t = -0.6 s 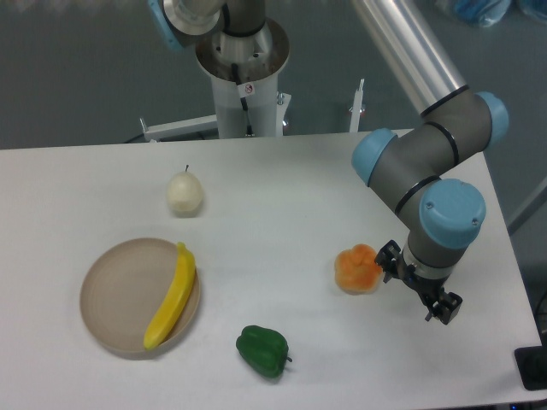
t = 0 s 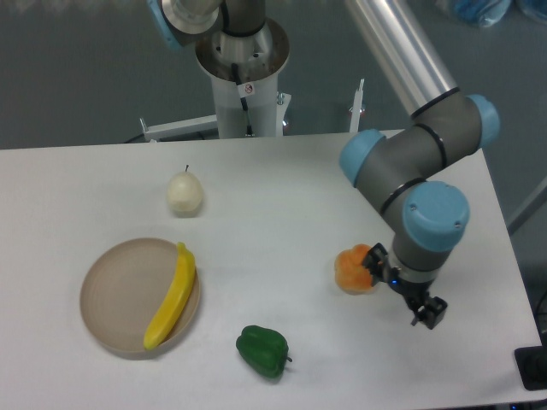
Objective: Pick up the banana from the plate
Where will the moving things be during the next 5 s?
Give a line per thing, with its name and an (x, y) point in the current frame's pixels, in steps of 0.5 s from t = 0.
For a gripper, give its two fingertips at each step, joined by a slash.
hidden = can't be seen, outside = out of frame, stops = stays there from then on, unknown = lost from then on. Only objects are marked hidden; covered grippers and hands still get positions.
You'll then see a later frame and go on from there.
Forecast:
yellow banana: (172, 296) (172, 296) (172, 296) (172, 296) (172, 296) (172, 296) (207, 294) (260, 292) (313, 289) (362, 296) (389, 302)
gripper: (419, 319)/(381, 283) (315, 318)/(280, 282) (247, 274)/(205, 250) (214, 251)/(173, 236) (208, 261)/(167, 247) (200, 264)/(175, 255) (190, 259)/(184, 257) (228, 267)/(222, 265) (336, 255)/(333, 254) (395, 266)/(393, 265) unknown

